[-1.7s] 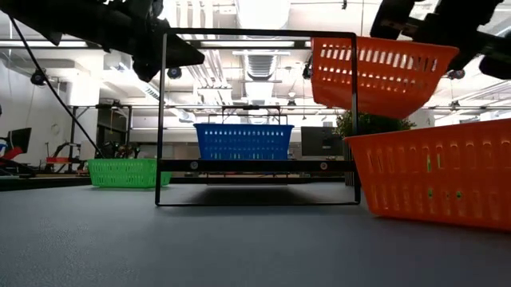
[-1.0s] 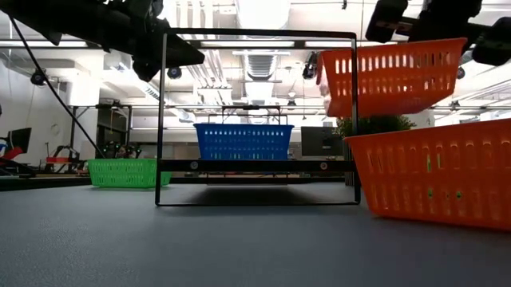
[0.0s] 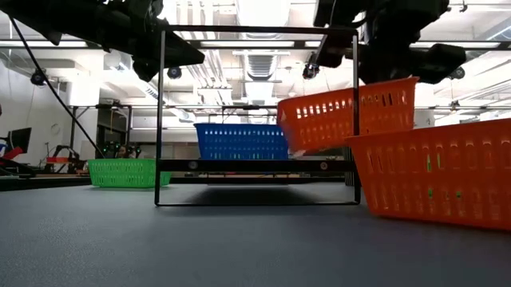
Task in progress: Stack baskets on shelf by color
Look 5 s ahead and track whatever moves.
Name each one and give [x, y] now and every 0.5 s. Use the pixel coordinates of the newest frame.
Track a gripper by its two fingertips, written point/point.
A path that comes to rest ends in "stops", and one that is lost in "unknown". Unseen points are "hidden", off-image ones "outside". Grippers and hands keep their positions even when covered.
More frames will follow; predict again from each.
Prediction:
orange plastic basket: [347, 116] [335, 114] [323, 112] [307, 110] [302, 106] [310, 122] [315, 132] [293, 132] [261, 132] stops
robot's left gripper: [201, 57]/[201, 56] [201, 57]/[201, 56] [201, 57]/[201, 57] [201, 57]/[201, 57] [202, 53]/[202, 53] [202, 54]/[202, 53] [200, 63]/[200, 62] [199, 62]/[200, 61] [196, 72]/[196, 72] [181, 101]/[181, 101] [182, 133]/[182, 133]
robot's right gripper: [389, 109]/[389, 109] [378, 108]/[378, 108] [379, 109]/[379, 109] [355, 104]/[355, 104] [352, 100]/[352, 100] [359, 91]/[340, 89] [364, 68]/[360, 70] [357, 123]/[357, 123] [336, 104]/[336, 104] [317, 119]/[317, 119] [316, 102]/[316, 102]

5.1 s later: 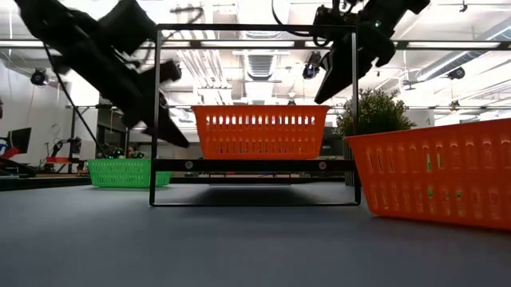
robot's left gripper: [187, 144]/[187, 144] [208, 148]/[208, 149] [206, 149]/[206, 149] [196, 145]/[196, 145] [195, 132]/[195, 132] [204, 145]/[205, 145] [190, 135]/[190, 134] [199, 128]/[199, 127] [199, 127]/[199, 127] [193, 135]/[193, 134] [159, 126]/[159, 126]
robot's right gripper: [315, 104]/[315, 104] [302, 130]/[302, 130] [291, 139]/[291, 139] [301, 124]/[301, 124] [328, 115]/[328, 115] [332, 112]/[332, 112] [328, 119]/[328, 119] [310, 137]/[310, 137] [305, 133]/[305, 133] [307, 128]/[307, 128] [332, 101]/[332, 101]

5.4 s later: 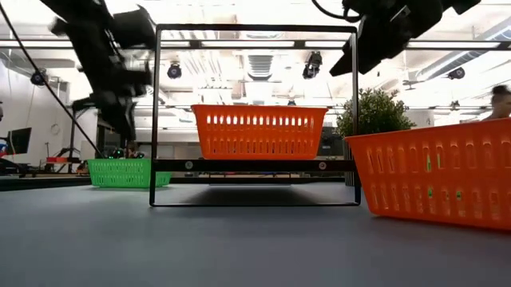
green plastic basket: [129, 173] [133, 173] [133, 173] [127, 164] [124, 141] [152, 71] [231, 58] [247, 106] [250, 119] [253, 126] [253, 125]
robot's left gripper: [131, 141]/[131, 141] [124, 158]/[119, 160] [132, 149]/[126, 151] [123, 173]/[118, 175] [128, 140]/[128, 140] [160, 39]/[160, 39] [243, 54]/[243, 54] [250, 105]/[250, 105] [255, 116]/[255, 116] [253, 123]/[253, 123] [253, 123]/[253, 123]
robot's right gripper: [330, 71]/[330, 71] [329, 73]/[329, 73] [330, 76]/[330, 76] [334, 82]/[334, 82] [338, 76]/[338, 76] [340, 76]/[340, 76] [347, 84]/[347, 84] [352, 83]/[352, 83] stops

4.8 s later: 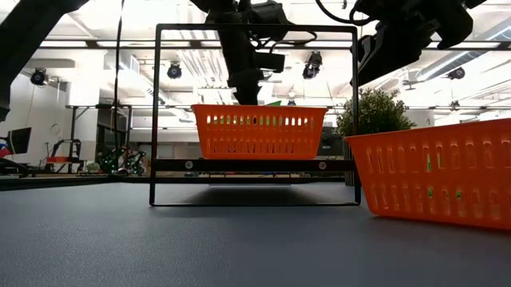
robot's left gripper: [253, 123]/[253, 123] [253, 123]/[253, 123] [253, 115]/[254, 116] [267, 55]/[267, 52] [235, 0]/outside outside outside [207, 3]/[204, 1] [207, 4]/[204, 2] [207, 4]/[204, 2] outside
robot's right gripper: [352, 83]/[352, 83] [352, 83]/[352, 83] [352, 83]/[352, 83] [352, 84]/[352, 84] [352, 80]/[352, 80] [509, 47]/[509, 47] outside [477, 133]/[493, 136] [472, 162]/[487, 162] [491, 145]/[491, 145] [460, 40]/[460, 40]

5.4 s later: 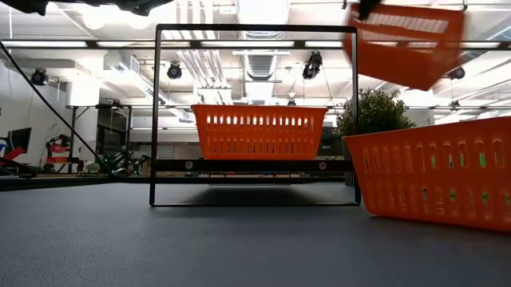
orange plastic basket: [405, 45] [311, 36] [284, 49] [277, 70] [267, 84] [263, 128] [263, 128] [263, 128] [252, 127] stops
robot's left gripper: outside outside outside outside outside outside [178, 41]/[173, 38] [167, 101]/[167, 101] [172, 120]/[172, 120] [136, 66]/[136, 65] outside
robot's right gripper: [359, 21]/[359, 21] outside [256, 17]/[256, 17] [250, 44]/[250, 44] [244, 46]/[245, 49] [278, 28]/[278, 33] [324, 54]/[324, 54] [329, 124]/[329, 124] [308, 119]/[308, 119] [328, 65]/[328, 65] [318, 28]/[318, 28]

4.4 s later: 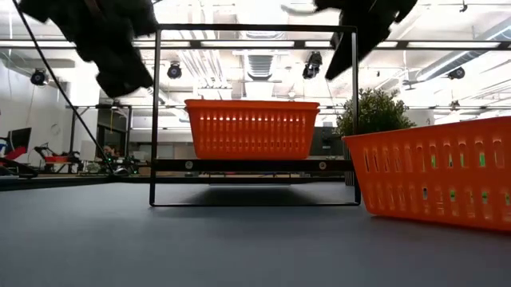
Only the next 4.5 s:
blue plastic basket: hidden hidden hidden hidden hidden [65, 65] [146, 61] [246, 62] [252, 96] [252, 100]
robot's left gripper: [150, 81]/[150, 80] outside outside outside outside outside [141, 53]/[141, 53] [242, 58]/[242, 58] [246, 92]/[246, 92] [244, 97]/[244, 97]
robot's right gripper: [326, 78]/[326, 78] [321, 32]/[321, 32] [323, 41]/[323, 41] [326, 38]/[326, 38] [327, 38]/[327, 38] [333, 40]/[333, 40] [349, 42]/[349, 42] [362, 35]/[362, 35] stops

